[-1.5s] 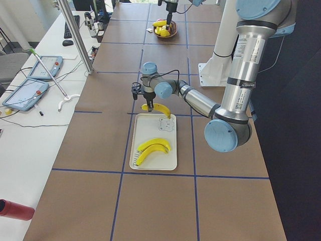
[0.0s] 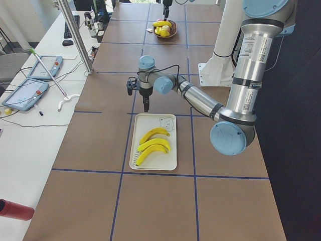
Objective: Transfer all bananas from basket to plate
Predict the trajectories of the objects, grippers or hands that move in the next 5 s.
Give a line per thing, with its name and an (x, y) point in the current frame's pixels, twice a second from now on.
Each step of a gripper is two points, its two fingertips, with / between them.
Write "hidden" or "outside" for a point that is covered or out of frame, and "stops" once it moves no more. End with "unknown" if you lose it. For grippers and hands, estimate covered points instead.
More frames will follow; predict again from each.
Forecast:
yellow banana: (161, 23) (161, 23) (161, 23) (161, 23) (161, 23) (161, 23) (161, 23) (160, 20) (157, 16) (156, 18) (161, 31)
robot's left gripper: (146, 108)/(145, 97) (146, 91)/(144, 80) (147, 88)/(145, 78) (148, 88)/(145, 78) (148, 88)/(146, 78) (148, 88)/(146, 78) (148, 88)/(146, 78) (148, 87)/(146, 77) (148, 87)/(146, 77) (147, 81)/(145, 70) (146, 71)/(144, 58)
robot's right gripper: (166, 20)/(165, 14) (168, 14)/(166, 8) (167, 20)/(165, 13) (169, 23)/(167, 17) (170, 24)/(168, 19) (170, 25)/(168, 20) (169, 26)/(167, 22) (168, 24)/(167, 22) (166, 16)/(165, 14) (159, 19)/(159, 18) (160, 29)/(159, 28)

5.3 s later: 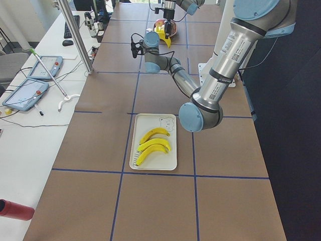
yellow banana: (164, 39) (166, 43) (168, 45) (167, 46) (163, 50) (156, 58) (155, 75) (155, 96) (156, 114) (155, 118) (154, 121)
robot's left gripper: (147, 63)/(145, 50) (154, 52)/(152, 38) (162, 51)/(161, 38) (163, 50)/(162, 41) (161, 49)/(161, 44) (154, 56)/(153, 51) (146, 79)/(145, 75) (148, 107)/(147, 103) (152, 119)/(150, 116) (152, 123)/(149, 114) (143, 119)/(143, 109)
robot's right gripper: (166, 38)/(165, 37) (173, 47)/(172, 46) (174, 47)/(173, 47) (174, 47)/(173, 47) (175, 46)/(173, 45) (175, 39)/(172, 38) (172, 35)/(171, 33) (168, 33)/(167, 29) (162, 27)/(161, 22) (157, 15)/(156, 10) (155, 4)/outside

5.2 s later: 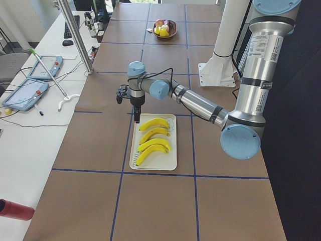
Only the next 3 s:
robot's left gripper: (138, 122)/(139, 111) (131, 149)/(135, 133) (136, 168)/(140, 150) (137, 170)/(140, 152) (137, 169)/(140, 151) (137, 169)/(140, 152) (139, 175)/(142, 156)
robot's right gripper: (155, 0)/outside outside outside outside stops

